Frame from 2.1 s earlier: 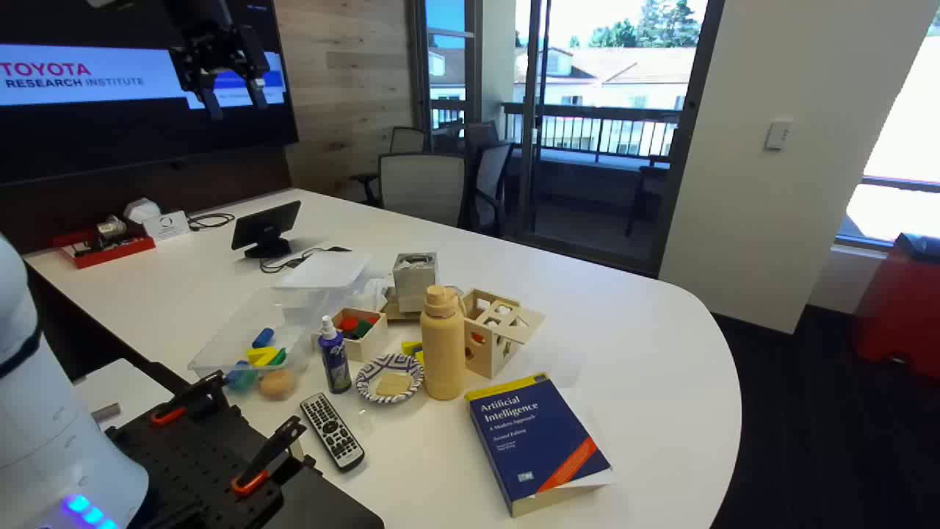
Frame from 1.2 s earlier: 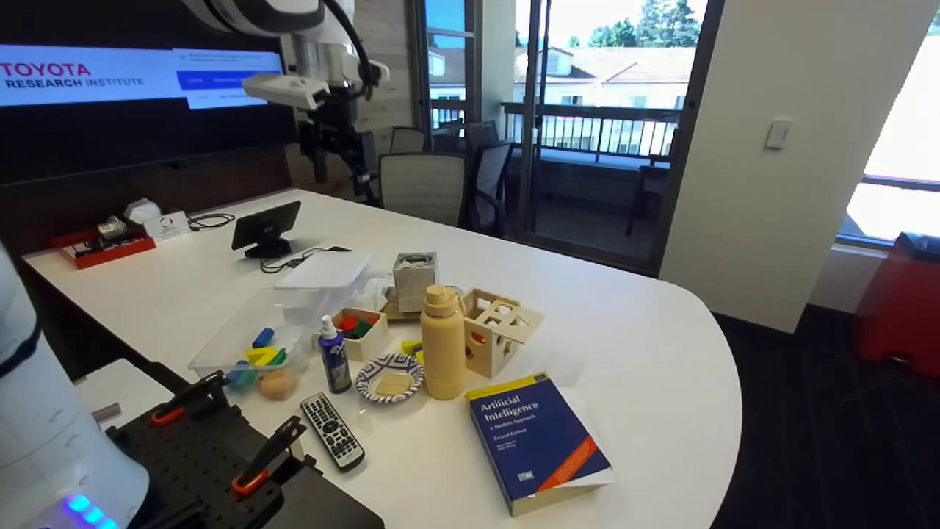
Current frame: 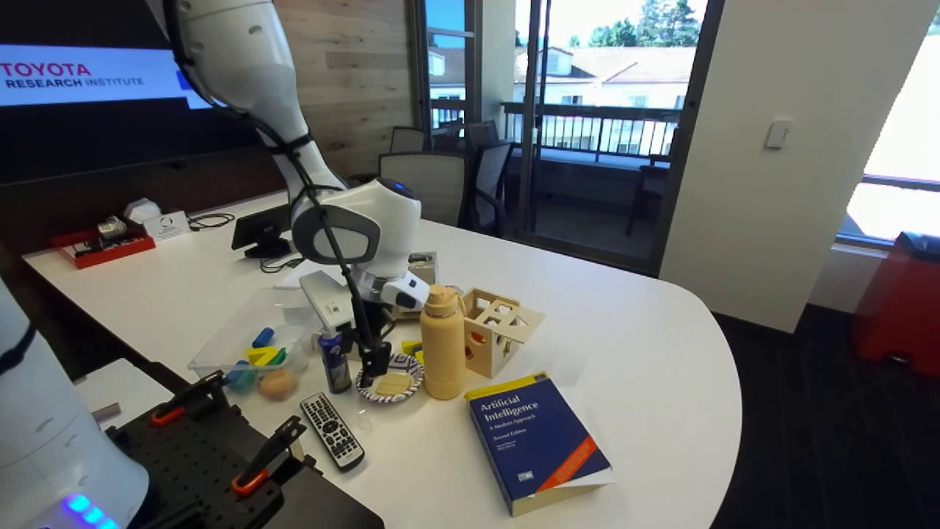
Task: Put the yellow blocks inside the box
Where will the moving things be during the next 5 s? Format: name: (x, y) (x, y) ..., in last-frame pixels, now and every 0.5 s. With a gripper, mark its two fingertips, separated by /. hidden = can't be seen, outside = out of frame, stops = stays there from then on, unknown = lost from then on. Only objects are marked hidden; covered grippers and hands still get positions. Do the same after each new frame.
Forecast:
clear plastic cap: (364, 420) (364, 420) (364, 420) (364, 420) (364, 420) (365, 421) (371, 426) (376, 413) (350, 362) (318, 310) (312, 308)
gripper: (367, 384)/(347, 354) (368, 411)/(349, 382) (376, 425)/(356, 395) (383, 436)/(360, 407) (385, 438)/(361, 411) (380, 439)/(362, 419) (380, 435)/(373, 428) (385, 421)/(378, 414) (363, 358)/(355, 353) (324, 316)/(315, 312) (320, 312)/(310, 309)

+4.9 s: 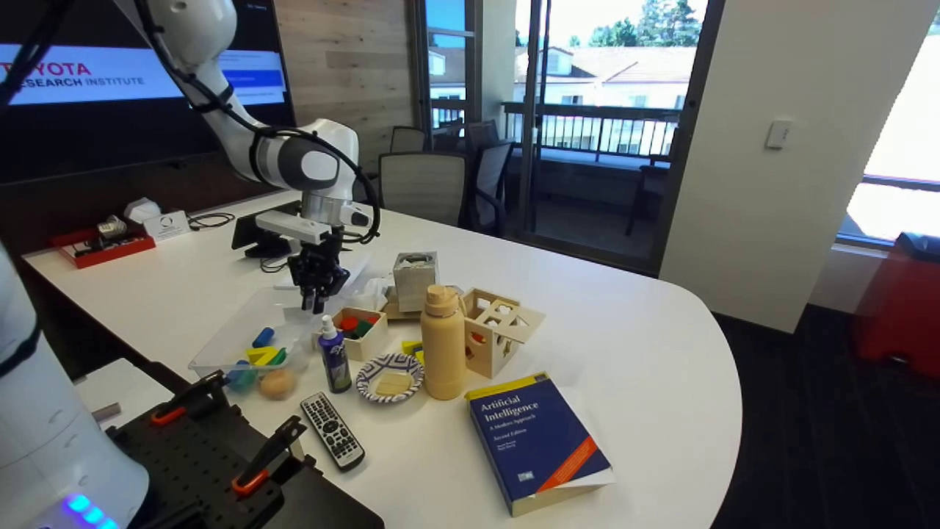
clear plastic cap: (311, 307) (317, 311) (319, 314) (319, 313) (323, 313) (325, 316) (326, 320) stops
gripper: (319, 312)/(309, 309) (324, 315)/(315, 312) (325, 320)/(316, 316) (327, 318)/(317, 315) (332, 317)/(322, 314) (332, 319)/(322, 316) (334, 323)/(324, 320) (337, 322)/(327, 319) (337, 323)/(327, 321) (336, 323)/(327, 321) (335, 334)/(321, 330)

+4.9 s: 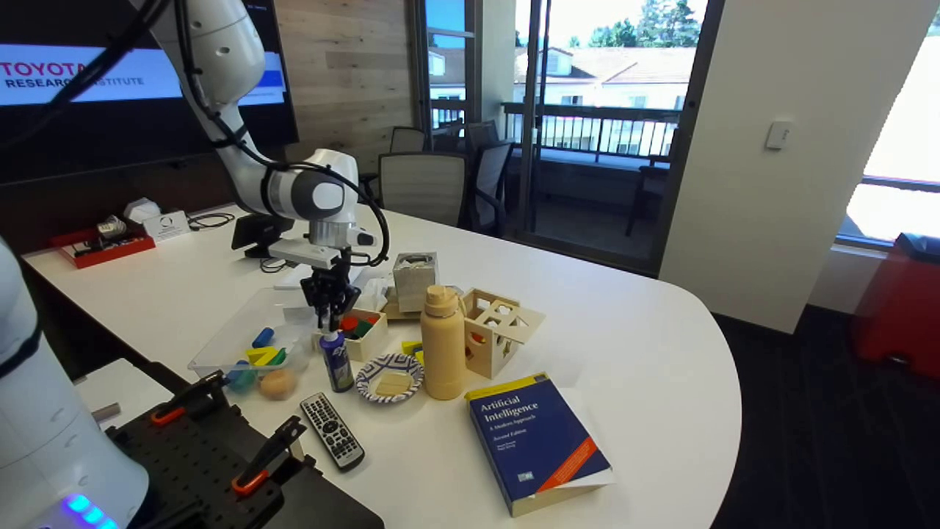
gripper: (335, 329)/(325, 326) (336, 351)/(309, 343) (342, 346)/(309, 336) (358, 320)/(328, 306) (373, 297)/(346, 278) (383, 301)/(357, 286) (398, 308)/(373, 295) (421, 313)/(401, 298) (424, 328)/(408, 312) (416, 338)/(403, 322) (416, 345)/(405, 328)

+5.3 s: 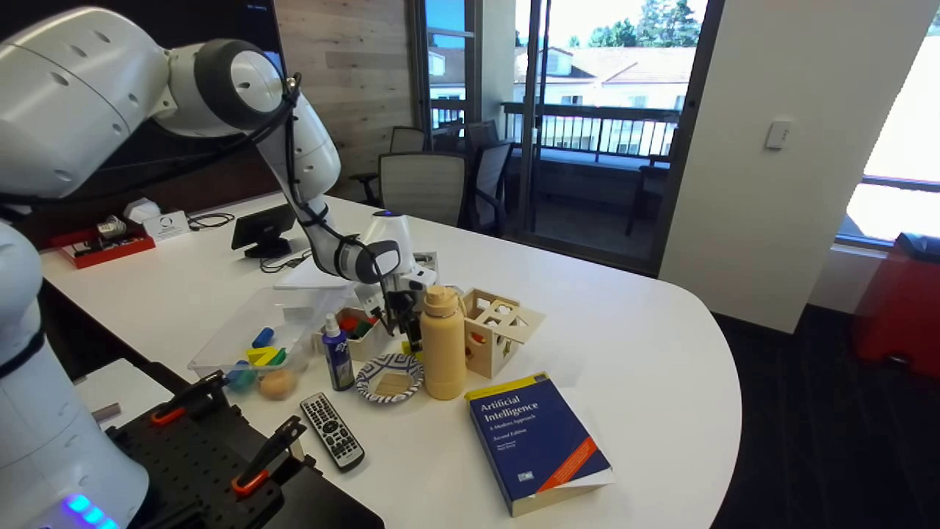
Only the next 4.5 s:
yellow block: (413, 348) (412, 347) (411, 345) (406, 340) (401, 335) (395, 337) (387, 355) (384, 379) stops
gripper: (416, 348)/(405, 332) (414, 348)/(408, 341) (412, 347)/(409, 342) (415, 337)/(412, 333) (413, 324)/(410, 320) (392, 340)/(390, 336) (387, 353)/(386, 348) (387, 358)/(384, 347) (387, 350)/(384, 332) (381, 300)/(372, 283)

